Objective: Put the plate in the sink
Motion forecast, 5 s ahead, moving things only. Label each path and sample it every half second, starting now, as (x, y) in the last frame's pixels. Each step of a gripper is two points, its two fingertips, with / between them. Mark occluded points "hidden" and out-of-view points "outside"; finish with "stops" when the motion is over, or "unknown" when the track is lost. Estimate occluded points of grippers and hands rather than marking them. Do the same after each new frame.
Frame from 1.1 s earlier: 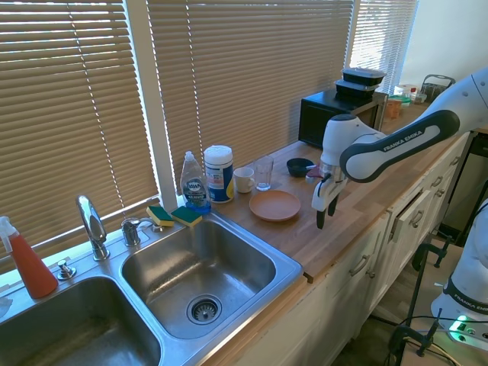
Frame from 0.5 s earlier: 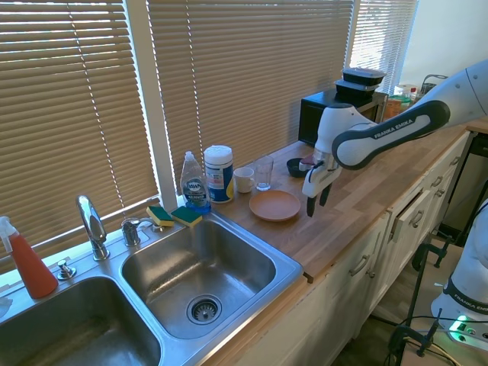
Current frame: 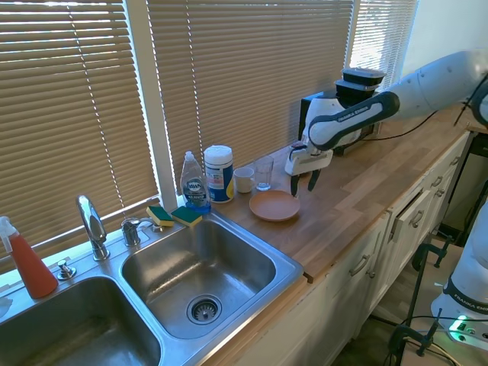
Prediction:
orange plate: (274, 205) (274, 205) (274, 205) (274, 206) (272, 207) (272, 207) (271, 209) (261, 214) (238, 230) (215, 262) (206, 281)
gripper: (309, 193)/(294, 198) (297, 195)/(282, 198) (292, 198)/(278, 201) (289, 201)/(279, 203) (287, 202)/(282, 203) (284, 203)/(284, 203) (285, 204)/(285, 204) (279, 201)/(279, 201) (252, 213)/(252, 213) (226, 246)/(226, 246) (218, 261)/(218, 261)

